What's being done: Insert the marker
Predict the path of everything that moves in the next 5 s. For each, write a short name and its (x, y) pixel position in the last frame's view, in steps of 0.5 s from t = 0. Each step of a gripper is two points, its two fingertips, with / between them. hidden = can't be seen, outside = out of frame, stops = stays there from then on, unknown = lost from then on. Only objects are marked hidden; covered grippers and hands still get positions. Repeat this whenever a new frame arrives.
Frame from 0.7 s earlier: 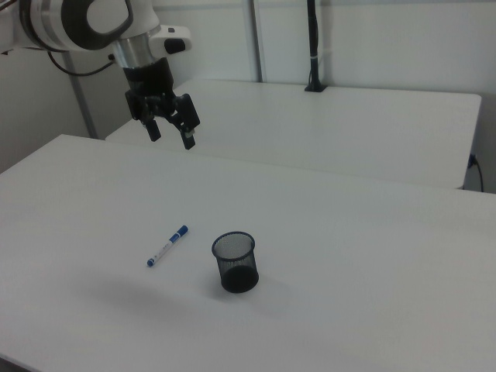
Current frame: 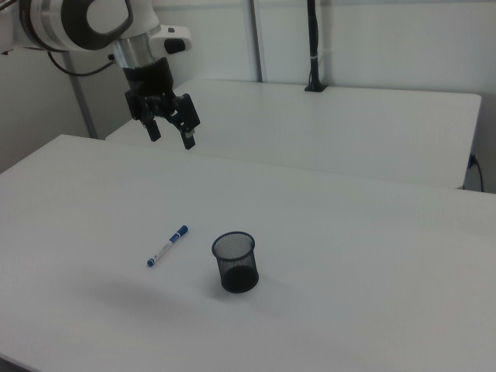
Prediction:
blue and white marker: (167, 246) (167, 246) (167, 246) (167, 246) (167, 246) (171, 237) (176, 226) (192, 220) (218, 219) (232, 226) (234, 240)
gripper: (190, 147)/(159, 140) (190, 159)/(155, 156) (191, 186)/(160, 182) (194, 219)/(169, 212) (191, 228)/(175, 222) (186, 235)/(174, 231) (184, 229)/(180, 228) (216, 174)/(211, 172) (244, 182)/(238, 181) (248, 198)/(242, 197) (258, 210)/(252, 209)

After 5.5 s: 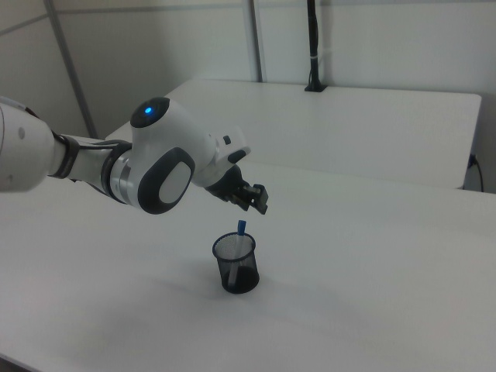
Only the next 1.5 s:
gripper: (265, 210)/(249, 207) (269, 190)/(239, 183) (236, 166)/(203, 157) (198, 154)/(166, 146)

